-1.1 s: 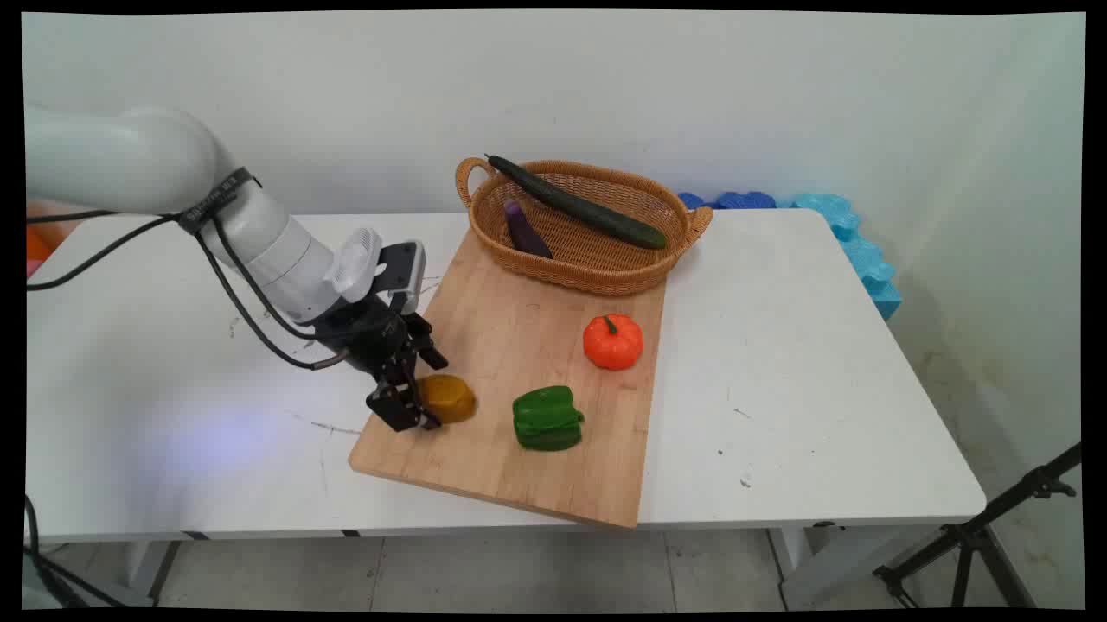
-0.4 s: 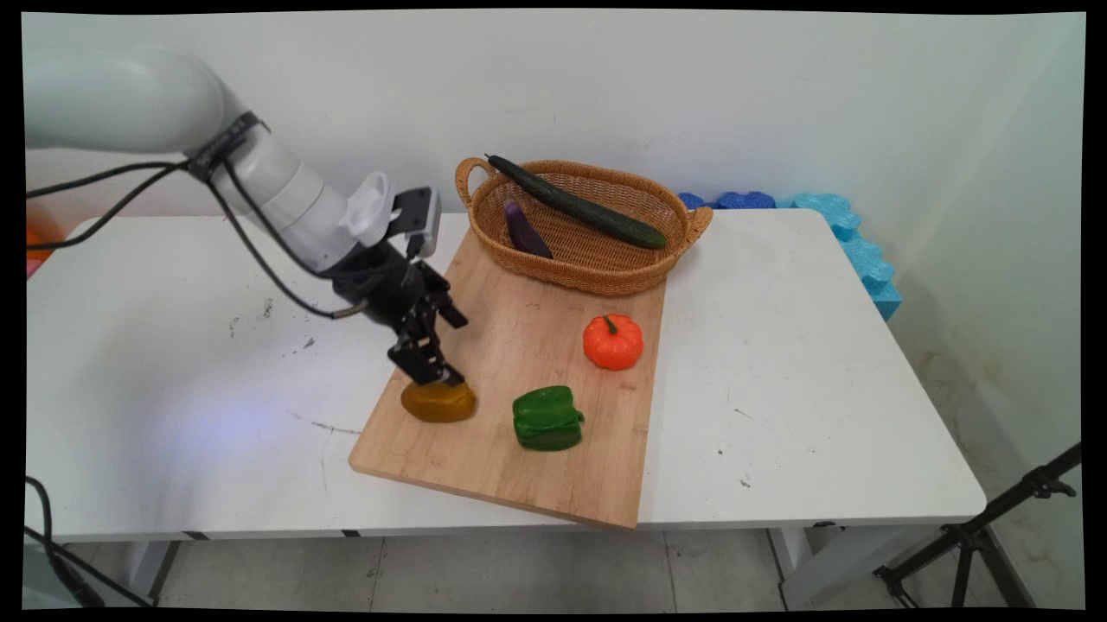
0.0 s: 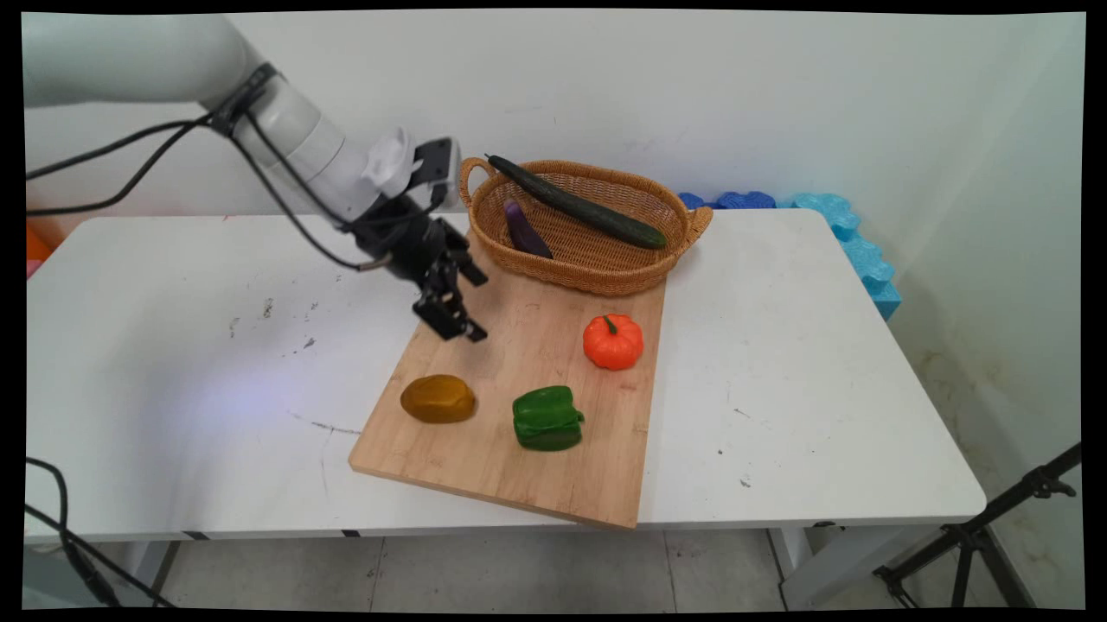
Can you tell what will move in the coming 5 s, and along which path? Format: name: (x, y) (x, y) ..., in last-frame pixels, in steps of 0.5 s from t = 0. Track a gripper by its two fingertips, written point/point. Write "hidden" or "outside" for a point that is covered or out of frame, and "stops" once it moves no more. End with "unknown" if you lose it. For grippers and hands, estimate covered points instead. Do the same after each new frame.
dark green cucumber: (576, 206) (576, 206) (576, 206) (576, 206) (576, 206) (576, 208) (576, 211) (577, 211) (579, 205) (582, 198) (571, 179)
black robot gripper: (481, 337)/(483, 282) (508, 282)/(509, 227) (534, 240)/(540, 194) (545, 212)/(554, 163) (540, 211)/(560, 164) (541, 213)/(559, 175) (542, 214)/(557, 185) (544, 214)/(556, 192) (546, 205)/(558, 183) (548, 195)/(560, 175) (537, 178)/(548, 157)

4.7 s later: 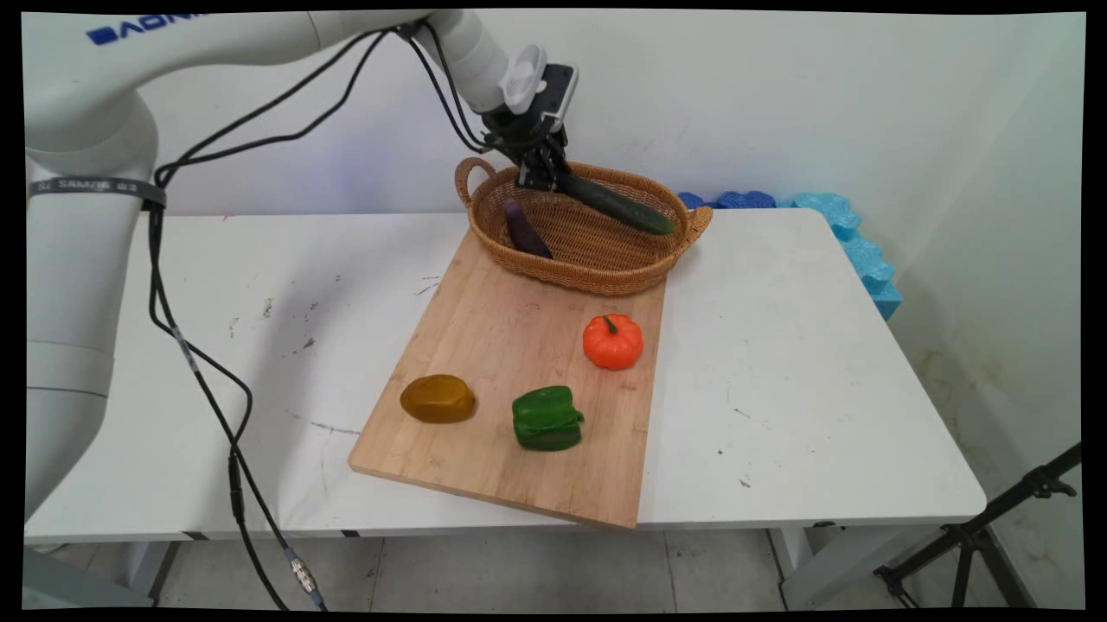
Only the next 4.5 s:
dark green cucumber: (581, 188) (562, 171) (543, 154) (520, 162) (501, 204) (501, 252) (519, 285) (534, 313) (533, 343) (533, 359)
black robot gripper: (547, 187)/(559, 166) (528, 171)/(540, 150) (510, 155)/(520, 133) (487, 164)/(498, 141) (468, 207)/(480, 183) (468, 256)/(480, 232) (488, 290)/(499, 266) (503, 316)/(514, 291) (500, 339)/(523, 298) (498, 351)/(528, 302)

